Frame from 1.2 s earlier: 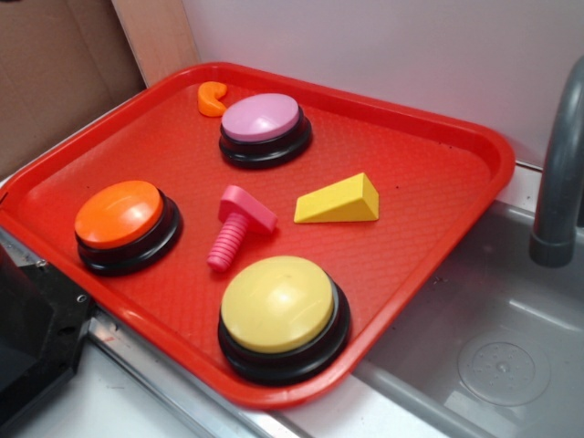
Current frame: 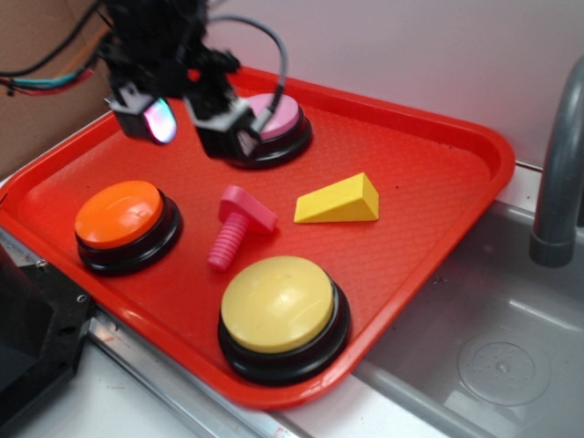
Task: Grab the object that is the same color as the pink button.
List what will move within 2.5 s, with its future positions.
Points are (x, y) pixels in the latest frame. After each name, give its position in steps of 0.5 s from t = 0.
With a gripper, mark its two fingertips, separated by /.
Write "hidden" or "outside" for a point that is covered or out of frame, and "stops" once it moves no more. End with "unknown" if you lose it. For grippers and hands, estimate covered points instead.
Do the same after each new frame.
pink toy bolt: (240, 225) (240, 225) (238, 213) (232, 181) (226, 150) (222, 125)
robot's right gripper: (167, 142)/(233, 152) (218, 202)/(286, 214) (226, 230)/(292, 244) (241, 229)/(281, 239) (235, 212)/(269, 221) (204, 105)/(240, 107)

